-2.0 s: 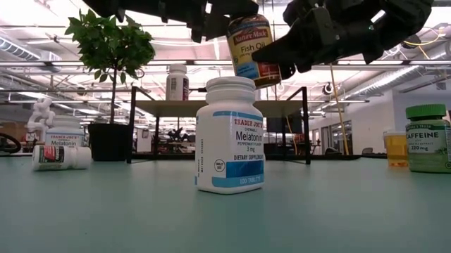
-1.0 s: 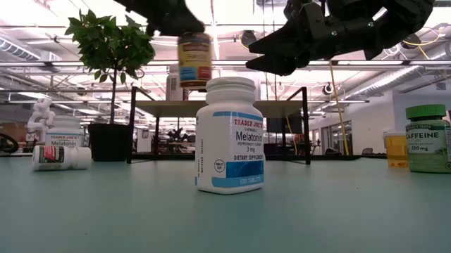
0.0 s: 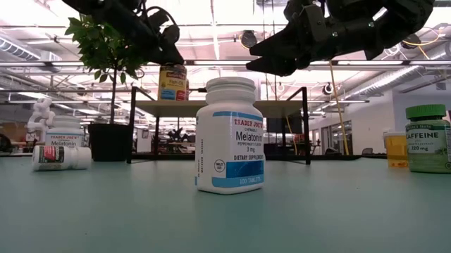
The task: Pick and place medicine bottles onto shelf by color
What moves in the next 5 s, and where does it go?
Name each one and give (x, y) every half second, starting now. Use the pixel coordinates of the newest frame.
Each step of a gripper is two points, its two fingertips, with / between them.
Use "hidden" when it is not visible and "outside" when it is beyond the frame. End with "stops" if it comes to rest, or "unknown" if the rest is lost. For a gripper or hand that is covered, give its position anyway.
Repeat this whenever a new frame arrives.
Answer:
robot's left gripper: (175, 67)/(185, 64) (174, 67)/(185, 64) (168, 64)/(182, 60) (153, 71)/(164, 68) (153, 72)/(159, 65) (165, 89)/(170, 80) (207, 74)/(213, 64) (233, 70)/(238, 62) (240, 54)/(245, 41) (238, 35)/(242, 18) (236, 45)/(239, 30)
robot's right gripper: (250, 51)/(248, 66) (250, 51)/(248, 66) (249, 51)/(248, 66) (248, 56)/(250, 71) (281, 84)/(286, 91) (305, 82)/(312, 94) (399, 87)/(403, 89) outside outside outside outside

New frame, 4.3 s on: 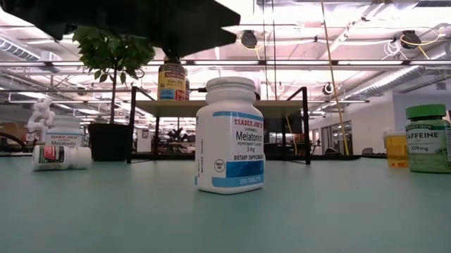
green gummy bottle with peach label: hidden hidden hidden hidden (396, 76) (353, 40) (327, 48) (305, 65) (292, 67) (293, 79) (291, 70)
robot's left gripper: (236, 37)/(240, 19) (240, 38)/(245, 23) (235, 45)/(238, 31) (235, 45)/(238, 30) (241, 31)/(247, 11) (250, 20)/(261, 3) (262, 33)/(271, 22) (273, 33)/(279, 15) (298, 49)/(309, 33) (302, 58)/(315, 47) (303, 54)/(314, 43)
robot's right gripper: outside outside outside outside (449, 113)/(404, 109) (353, 48)/(323, 52) (334, 64)/(308, 66) (307, 83)/(294, 82) (289, 76)/(278, 80) (288, 89)/(280, 92) (289, 81)/(279, 86)

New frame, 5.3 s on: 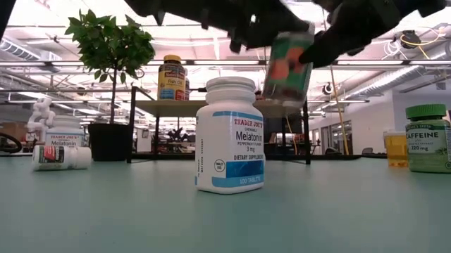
green gummy bottle with peach label: (290, 62) (290, 29) (291, 14) (288, 15) (290, 26) (290, 43) (291, 52) (259, 51) (220, 49) (174, 53) (168, 76)
robot's left gripper: (297, 39)/(308, 27) (290, 3)/outside outside outside (289, 8)/outside (291, 26)/(306, 8) (295, 35)/(308, 20) (285, 39)/(296, 28) (227, 36)/(240, 32) (177, 38)/(189, 32) (170, 62)/(182, 58)
robot's right gripper: (301, 57)/(290, 68) (326, 12)/(306, 41) (308, 14)/(295, 39) (293, 28)/(285, 45) (301, 39)/(292, 54) (301, 57)/(293, 69) (304, 69)/(295, 79) (298, 65)/(292, 74) (293, 69)/(294, 79) (292, 66)/(294, 78) (291, 61)/(293, 75)

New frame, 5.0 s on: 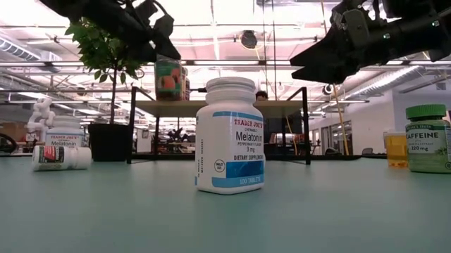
green gummy bottle with peach label: (168, 76) (166, 78) (169, 77) (169, 85) (162, 128) (166, 137) (168, 138) (168, 138) (168, 138) (170, 138) (172, 138)
robot's left gripper: (170, 62)/(182, 58) (169, 69)/(180, 65) (169, 67)/(181, 63) (174, 58)/(185, 53) (165, 43)/(177, 41) (164, 49)/(174, 46) (161, 76)/(171, 72) (155, 107)/(172, 104) (158, 123)/(176, 122) (161, 129)/(180, 128) (160, 127)/(187, 125)
robot's right gripper: (291, 61)/(293, 75) (292, 64)/(294, 77) (291, 64)/(294, 76) (293, 72)/(295, 83) (290, 64)/(292, 76) (290, 63)/(290, 75) (269, 65)/(268, 76) (253, 69)/(255, 79) (258, 79)/(259, 86) (261, 84)/(260, 88) (262, 86)/(261, 91)

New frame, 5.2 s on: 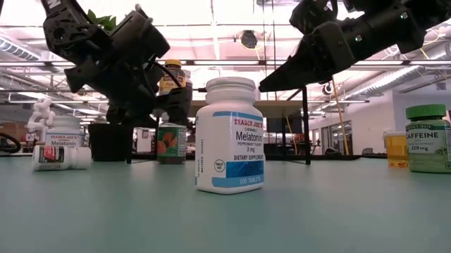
green gummy bottle with peach label: (172, 138) (172, 138) (172, 138) (171, 138) (172, 138) (176, 137) (180, 137) (183, 136) (188, 135) (195, 135) (195, 135)
robot's left gripper: (160, 126)/(189, 123) (162, 127)/(191, 122) (162, 124)/(189, 125) (164, 128)/(189, 128) (166, 129)/(189, 128) (173, 128)/(195, 125) (176, 125)/(198, 118) (179, 128)/(202, 124) (183, 133)/(206, 128) (188, 128)/(205, 125) (191, 108)/(206, 106)
robot's right gripper: (261, 86)/(261, 90) (262, 86)/(261, 90) (262, 87)/(261, 90) (264, 90)/(262, 93) (265, 92)/(263, 94) (265, 93)/(264, 95) (265, 92)/(263, 94) (265, 92)/(263, 94) (265, 92)/(263, 94) stops

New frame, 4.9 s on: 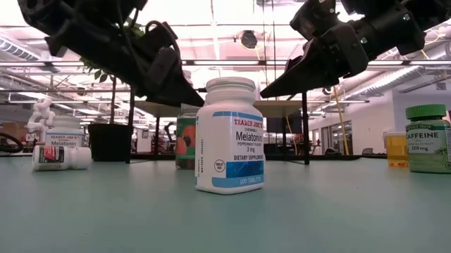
green gummy bottle with peach label: (195, 135) (195, 135) (180, 104) (169, 74) (163, 72) (162, 78) (165, 78) stops
robot's left gripper: (190, 106)/(205, 104) (197, 113)/(207, 110) (189, 92)/(196, 87) (167, 53)/(177, 46) (161, 61)/(172, 58) (164, 68)/(176, 65) (166, 68)/(181, 66) (163, 52)/(177, 49) (161, 17)/(169, 7) outside (217, 15)/(221, 7)
robot's right gripper: (268, 91)/(263, 95) (269, 89)/(262, 95) (271, 93)/(264, 97) (270, 92)/(263, 96) (275, 101)/(267, 103) (273, 101)/(266, 103) (274, 103)/(267, 105) (272, 100)/(266, 103) (294, 27)/(278, 54) (393, 20)/(358, 55) outside/(446, 82)

